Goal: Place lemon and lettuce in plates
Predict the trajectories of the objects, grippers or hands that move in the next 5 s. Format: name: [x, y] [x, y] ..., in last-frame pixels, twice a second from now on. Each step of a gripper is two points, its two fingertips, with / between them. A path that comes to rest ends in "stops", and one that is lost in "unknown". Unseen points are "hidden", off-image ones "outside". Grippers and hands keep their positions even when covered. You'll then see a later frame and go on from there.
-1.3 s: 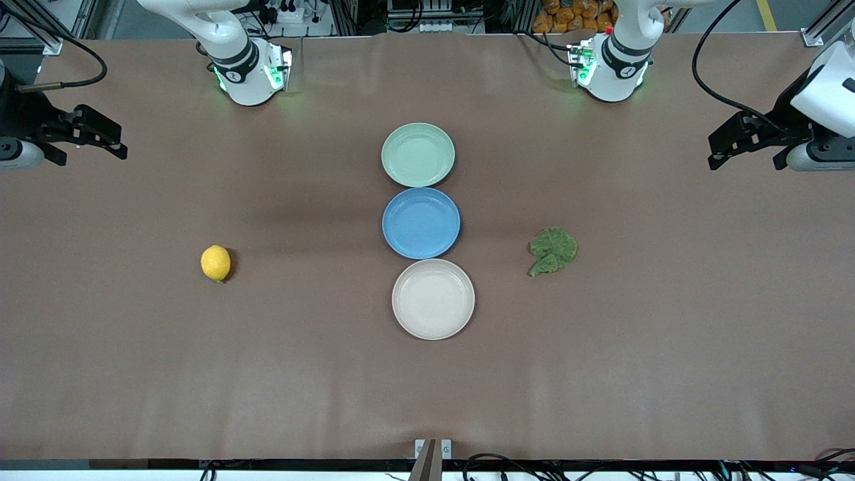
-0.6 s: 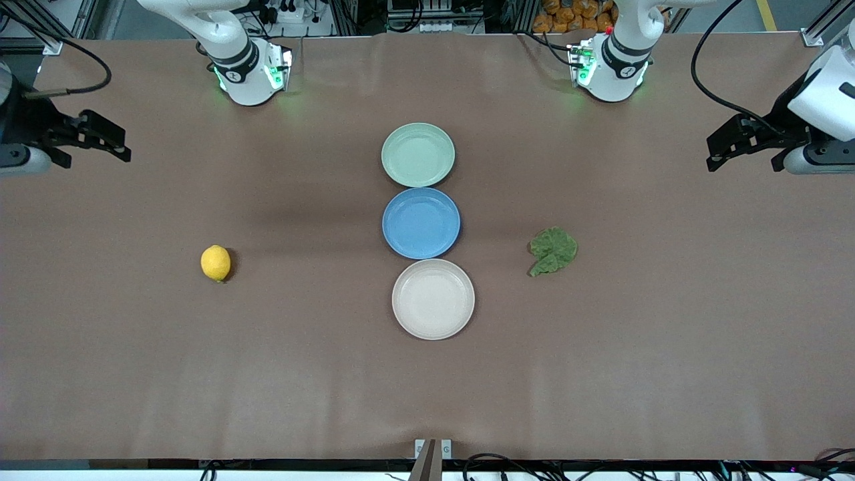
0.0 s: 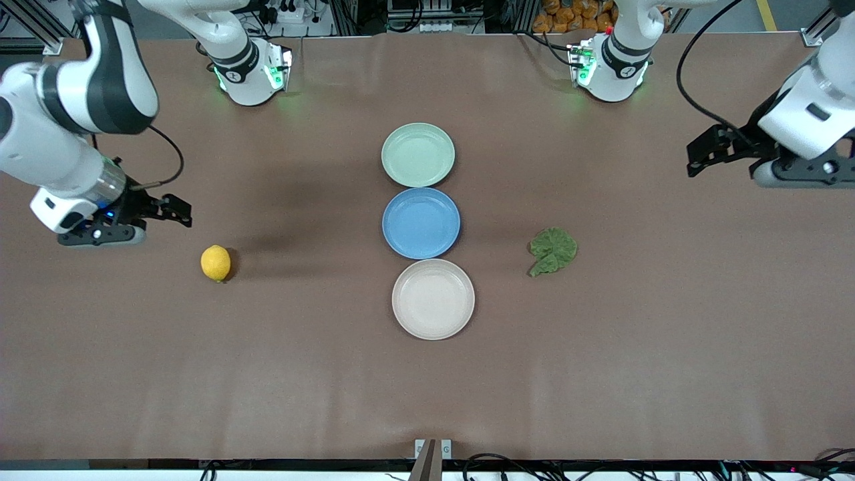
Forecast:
yellow lemon: [215, 263] [215, 263] [215, 263] [215, 265] [226, 269] [269, 273] [353, 276] [412, 280] [429, 285] [433, 286] [436, 286]
robot's left gripper: [691, 173]/[748, 174] [654, 189]/[703, 191] [632, 203]/[678, 205] [600, 231]/[641, 233] [562, 235]/[599, 239] [538, 239]/[572, 244] [536, 254]/[571, 259] [539, 257]/[562, 260] [543, 258]/[545, 258] [539, 254]/[541, 254] [499, 228]/[500, 228]
robot's right gripper: [146, 227]/[188, 223] [167, 250]/[205, 247] [184, 260]/[220, 257] [196, 264]/[229, 262] [207, 265]/[232, 266] [257, 272]/[281, 278] [344, 271]/[365, 284] [416, 274]/[434, 291] [425, 278]/[442, 294] [420, 280]/[442, 303] [374, 267]/[403, 292]

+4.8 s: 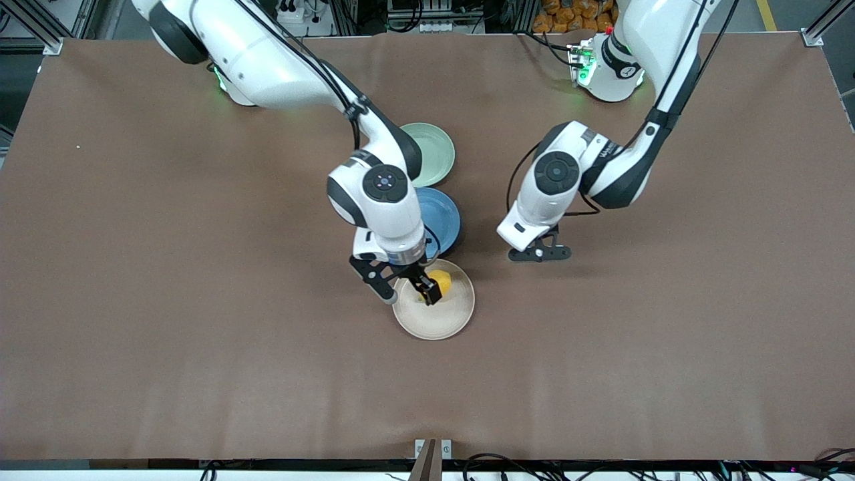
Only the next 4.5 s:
robot's left gripper: [522, 240]/[523, 240] [466, 203]/[467, 203] [435, 169]/[436, 169] [414, 154]/[428, 153] [426, 199]/[460, 191] [496, 251]/[533, 242] [576, 271]/[616, 267] [632, 254]/[676, 255] [684, 216]/[736, 215] [719, 180]/[776, 178]
robot's right gripper: [403, 277]/[429, 302] [308, 243]/[343, 265] [228, 216]/[270, 227] [147, 199]/[193, 200] [105, 185]/[155, 185] [65, 173]/[120, 170] [51, 171]/[108, 169] [47, 171]/[104, 168] [49, 171]/[106, 168] [65, 168]/[119, 163]

